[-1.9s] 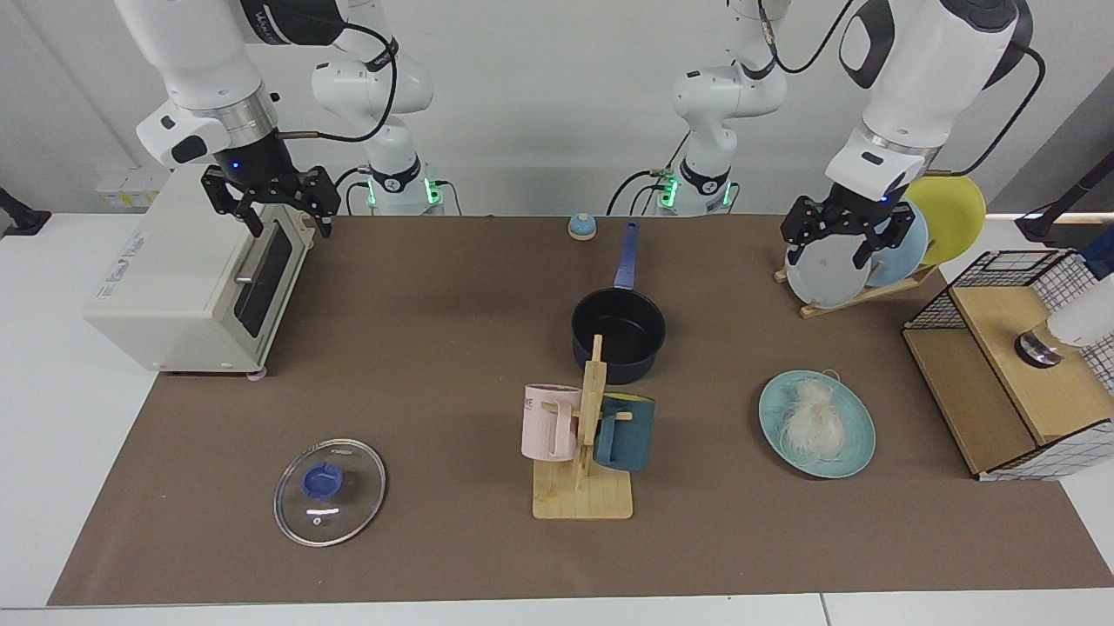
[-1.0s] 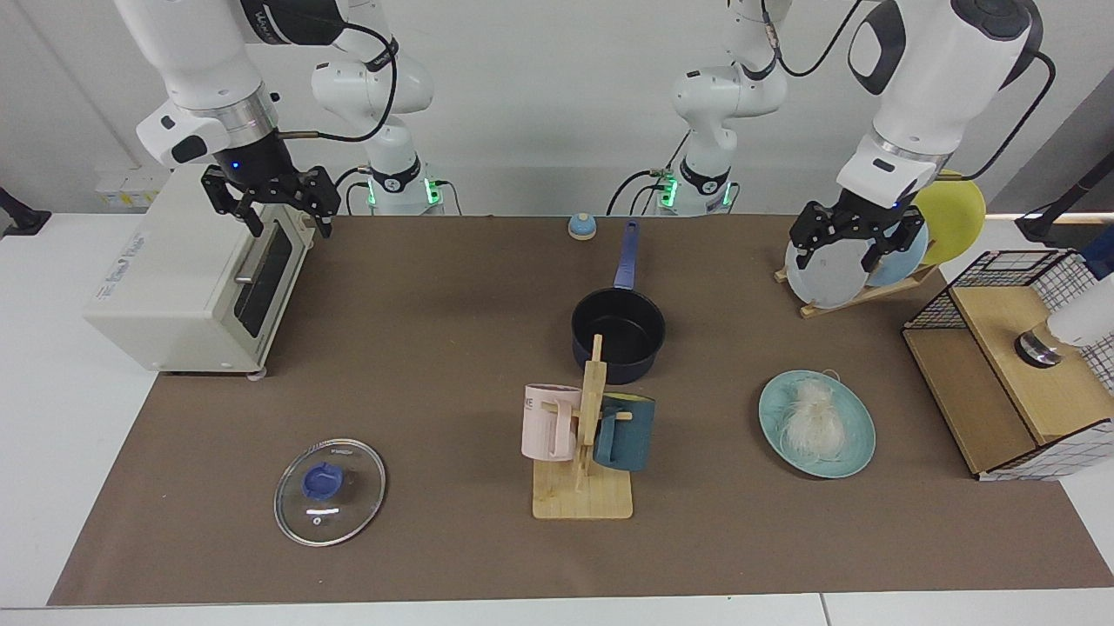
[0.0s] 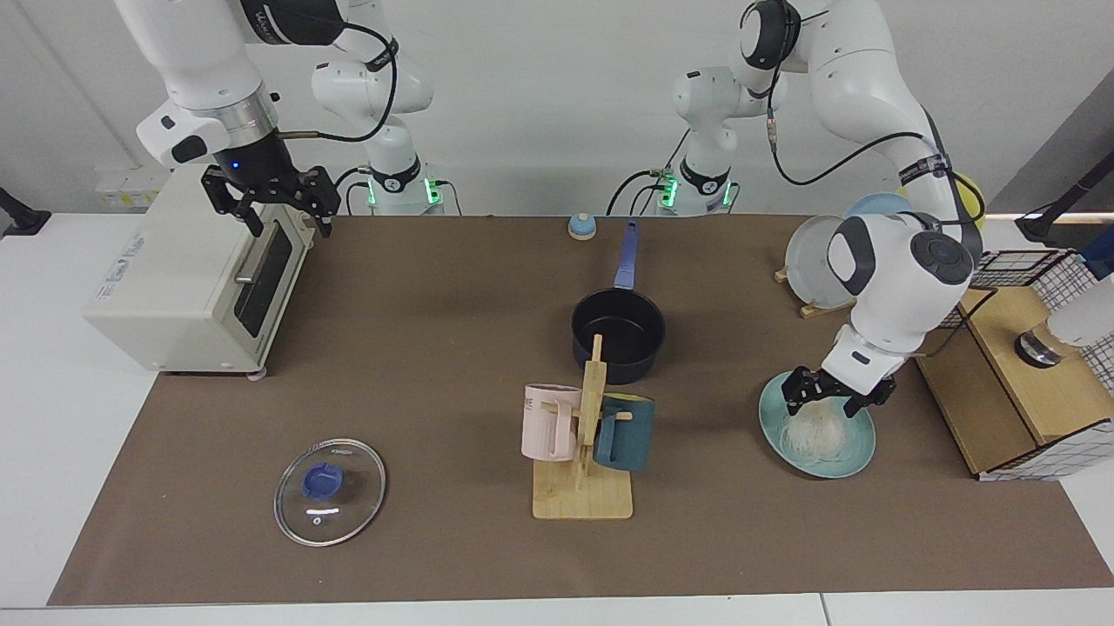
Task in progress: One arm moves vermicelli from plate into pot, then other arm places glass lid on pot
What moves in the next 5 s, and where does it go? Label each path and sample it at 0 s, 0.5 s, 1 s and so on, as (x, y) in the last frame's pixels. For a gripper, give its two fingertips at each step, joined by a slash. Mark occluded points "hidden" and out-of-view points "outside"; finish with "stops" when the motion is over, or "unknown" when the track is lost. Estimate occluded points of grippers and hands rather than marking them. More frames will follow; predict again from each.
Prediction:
white vermicelli bundle: (813, 423) (813, 423) (814, 427) (818, 431) (824, 416) (780, 366) (704, 331) (642, 327) (628, 339) (618, 337) (618, 337)
glass lid with blue knob: (329, 492) (329, 492) (329, 492) (329, 492) (329, 492) (329, 492) (329, 492) (329, 492) (329, 492) (334, 492) (351, 453)
left gripper: (254, 233)/(327, 233) (254, 233)/(327, 233) (241, 236)/(315, 238) (229, 250)/(305, 253) (250, 357)/(321, 359) (273, 458)/(340, 458) (279, 482)/(345, 481) (284, 487)/(348, 485) (296, 492)/(357, 489) (305, 494)/(346, 490) (322, 447)/(367, 446)
right gripper: (792, 412)/(849, 414) (787, 419)/(844, 422) (784, 419)/(843, 425) (795, 420)/(845, 426) (802, 399)/(851, 404) (759, 344)/(809, 349) (683, 309)/(732, 314) (621, 305)/(666, 310) (608, 322)/(653, 325) (633, 327)/(696, 330) (776, 337)/(839, 342)

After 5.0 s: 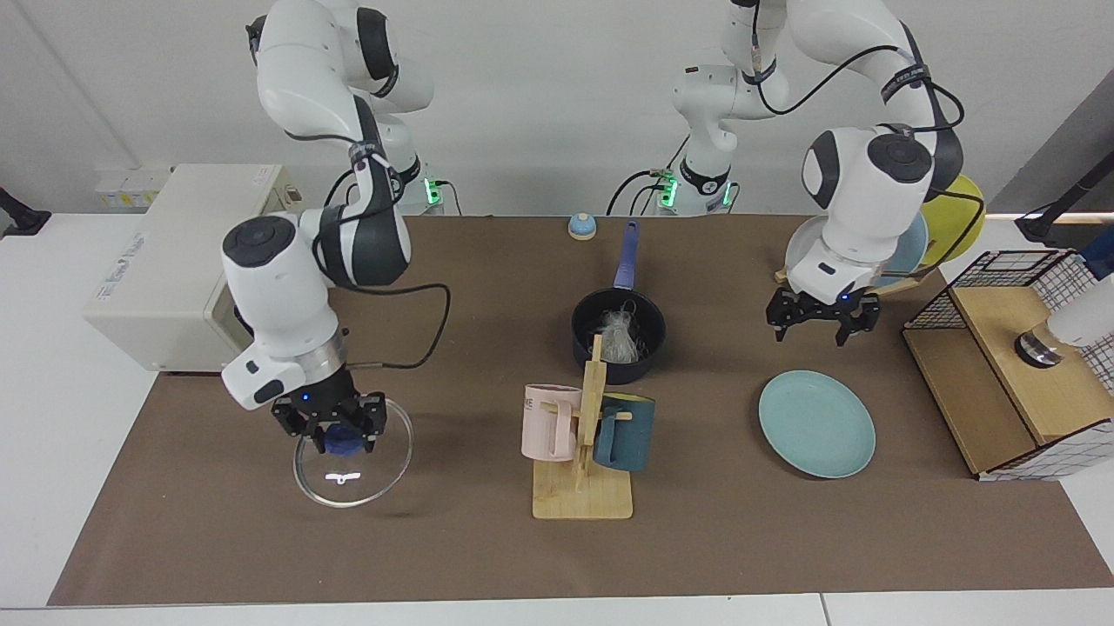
glass lid with blue knob: (352, 452) (424, 328) (573, 283) (605, 287) (616, 314) (608, 331) (616, 330) stops
left gripper: (322, 447)/(367, 445) (394, 321)/(440, 323) (549, 270)/(591, 272) (586, 276)/(626, 278) (602, 302)/(642, 303) (591, 319)/(631, 321) (598, 318)/(638, 320) (604, 313)/(644, 315) (602, 313)/(642, 315) (600, 313)/(643, 314) (586, 310)/(642, 312)
right gripper: (778, 337)/(841, 343) (813, 299)/(879, 303) (818, 248)/(886, 248) (811, 247)/(879, 249) (801, 247)/(869, 250) stops

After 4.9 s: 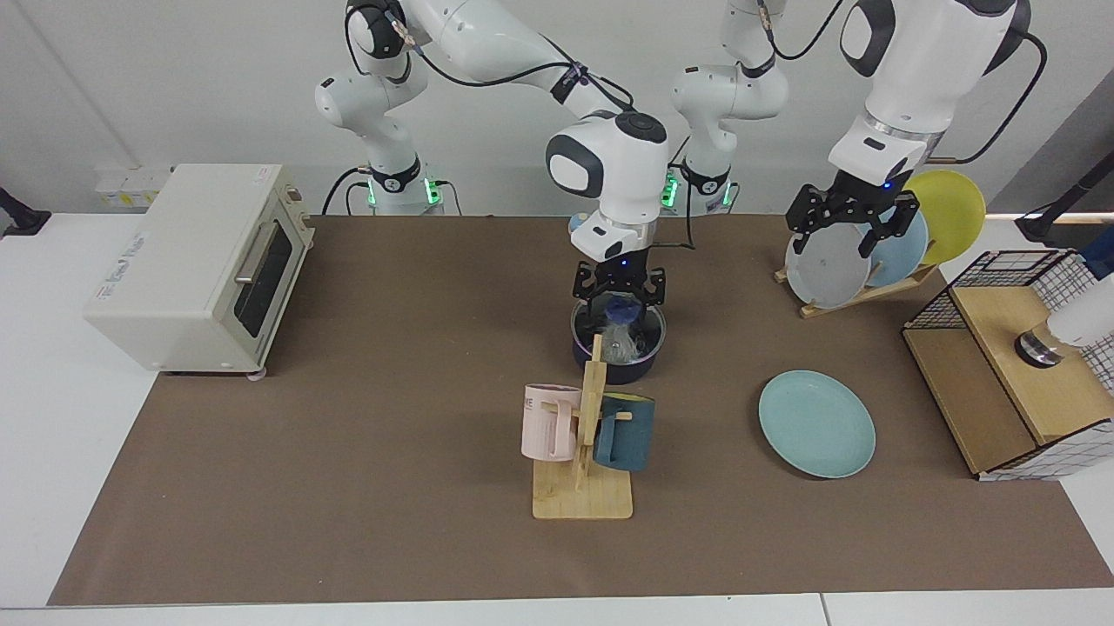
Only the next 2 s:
left gripper: (590, 311)/(646, 313) (561, 301)/(622, 304) (426, 268)/(490, 277) (310, 242)/(375, 256) (275, 245)/(339, 259)

